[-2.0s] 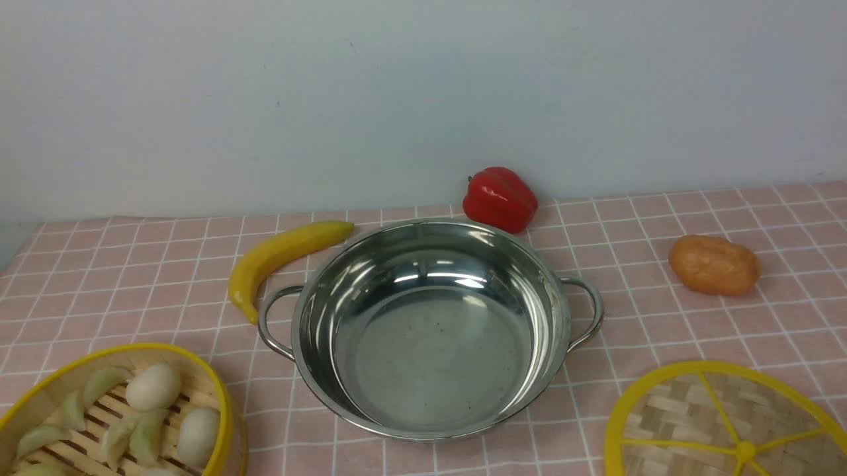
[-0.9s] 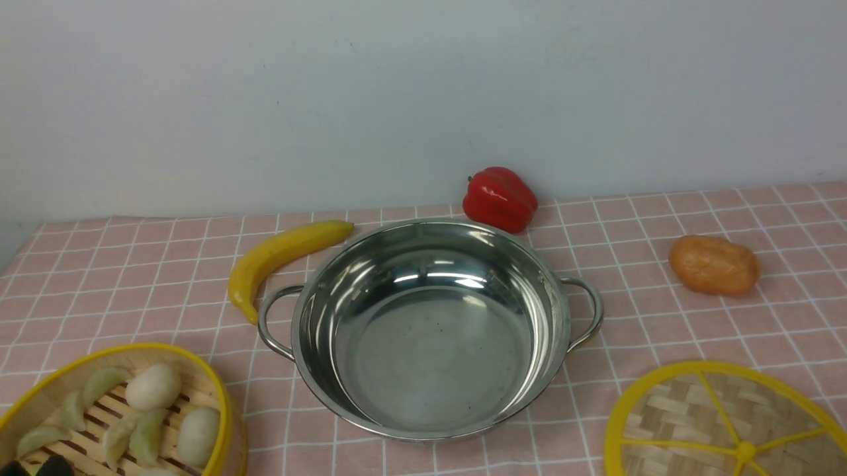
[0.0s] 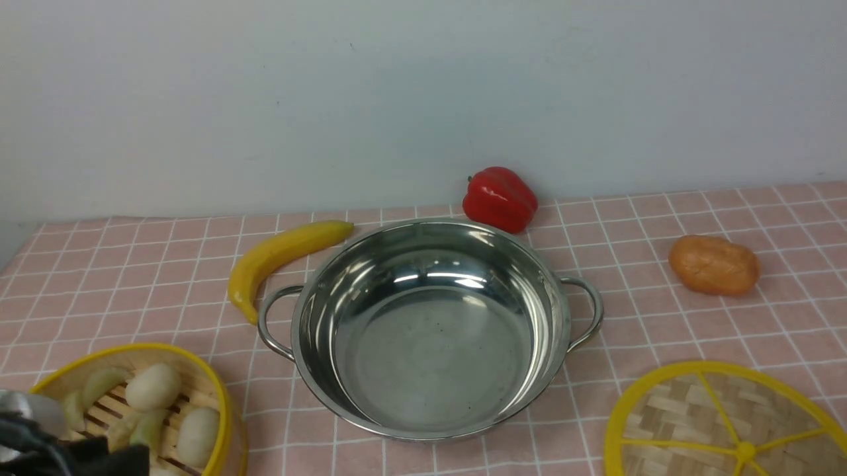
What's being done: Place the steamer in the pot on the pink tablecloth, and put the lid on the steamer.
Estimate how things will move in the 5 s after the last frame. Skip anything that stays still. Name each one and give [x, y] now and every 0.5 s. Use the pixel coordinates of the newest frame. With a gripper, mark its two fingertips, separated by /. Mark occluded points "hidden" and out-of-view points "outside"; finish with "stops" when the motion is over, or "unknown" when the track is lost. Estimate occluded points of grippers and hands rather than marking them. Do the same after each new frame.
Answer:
bamboo steamer with dumplings: [114, 446] [114, 446] [114, 446] [114, 446] [89, 424] [95, 286] [361, 231] [431, 299] [431, 313] [431, 328] [432, 329]
robot's left gripper: [101, 445]/[137, 453] outside outside outside outside [138, 337]/[143, 341] [380, 303]/[382, 310] [449, 364]/[450, 371] [449, 375]/[451, 381] [452, 381]/[458, 395] [439, 337]/[466, 387]

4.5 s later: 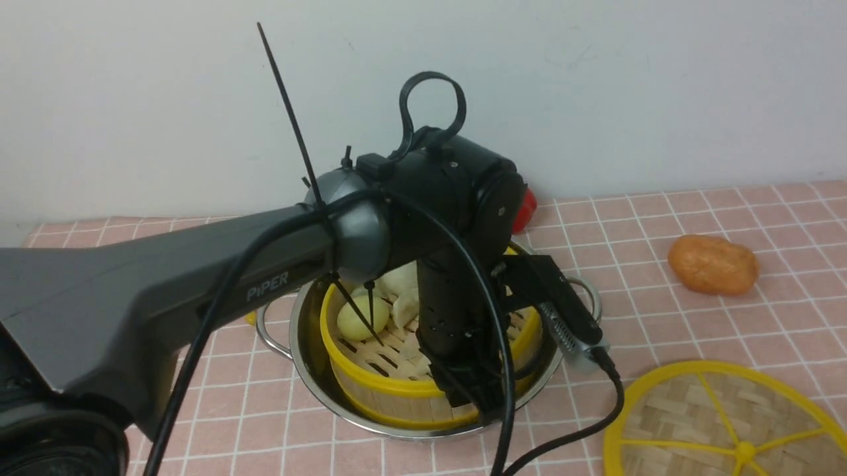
robot's left gripper: [452, 381]/[458, 395] [439, 337]/[466, 387] [358, 145]/[358, 145] [260, 59]/[261, 60] [64, 256]/[74, 259] outside outside outside outside stops

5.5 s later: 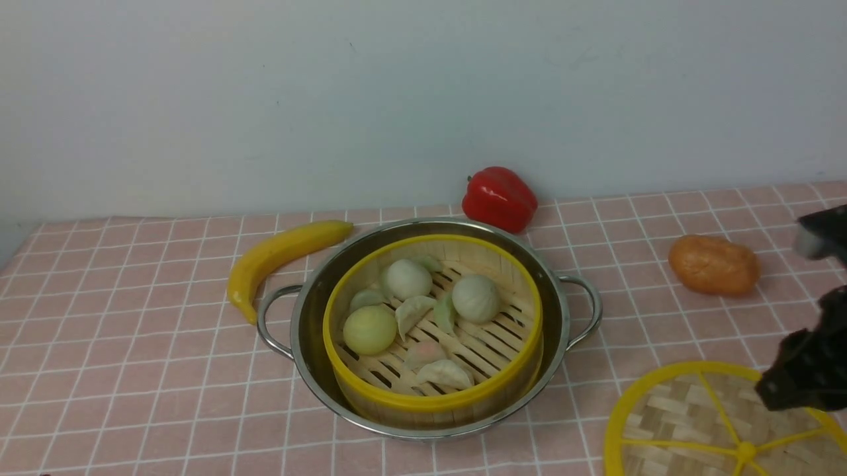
woven lid with yellow rim: [740, 459] [741, 459] [744, 455] [682, 272] [457, 225] [426, 278] [427, 280] [431, 277] [438, 272] [436, 291] [435, 292]
robot's right gripper: [772, 397]/[798, 390] [739, 456]/[764, 447] [748, 454]/[763, 449] [719, 263]/[735, 257] [477, 205]/[485, 191] [441, 254]/[448, 241] [439, 257]/[447, 245] [450, 285]/[459, 272] [452, 249]/[461, 236] [448, 267]/[456, 254] [448, 267]/[455, 254]

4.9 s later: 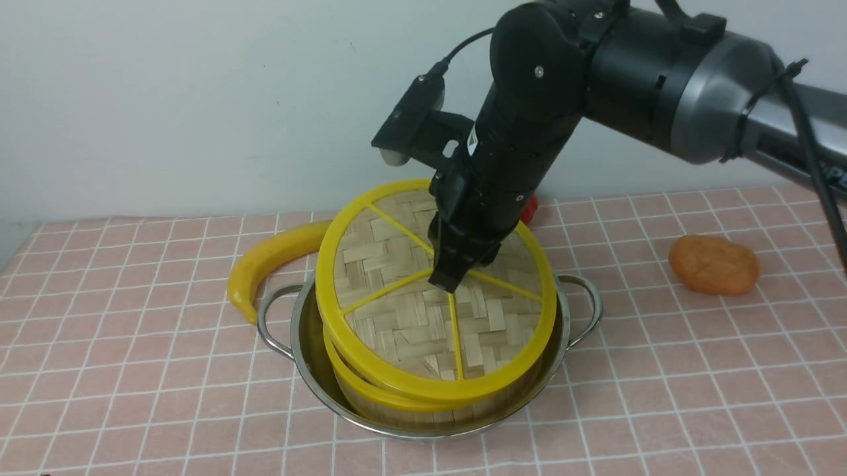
woven lid with yellow rim: [435, 291] [435, 299] [430, 298] [431, 304] [429, 300] [429, 293] [434, 285] [433, 284] [430, 292] [430, 304] [430, 312]
robot's right gripper: [448, 267]/[455, 254] [447, 275]/[454, 262] [437, 276]/[444, 262] [434, 279]/[440, 266] [428, 271]/[435, 258] [417, 261]/[424, 248] [423, 256]/[430, 243] [433, 259]/[440, 246] [434, 268]/[441, 255] [429, 271]/[436, 258] [414, 263]/[434, 233]

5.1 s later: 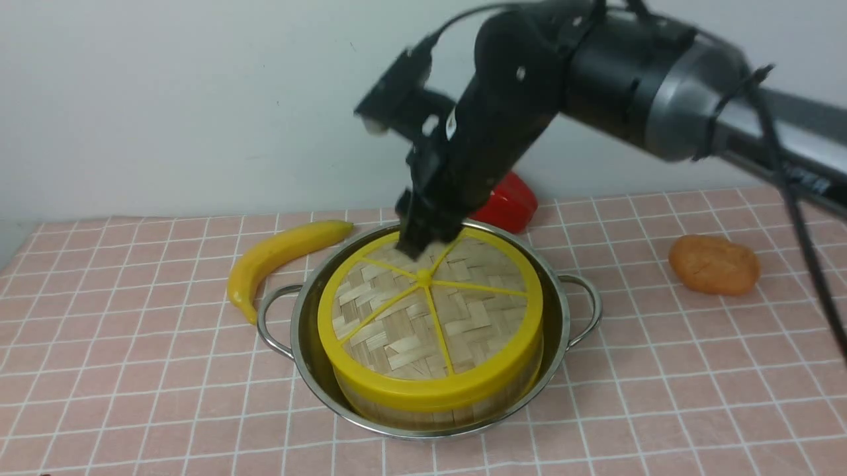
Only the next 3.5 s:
robot's right gripper: [412, 239]/[431, 214] [448, 73]/[448, 72] [551, 181]/[553, 180] outside outside outside stops

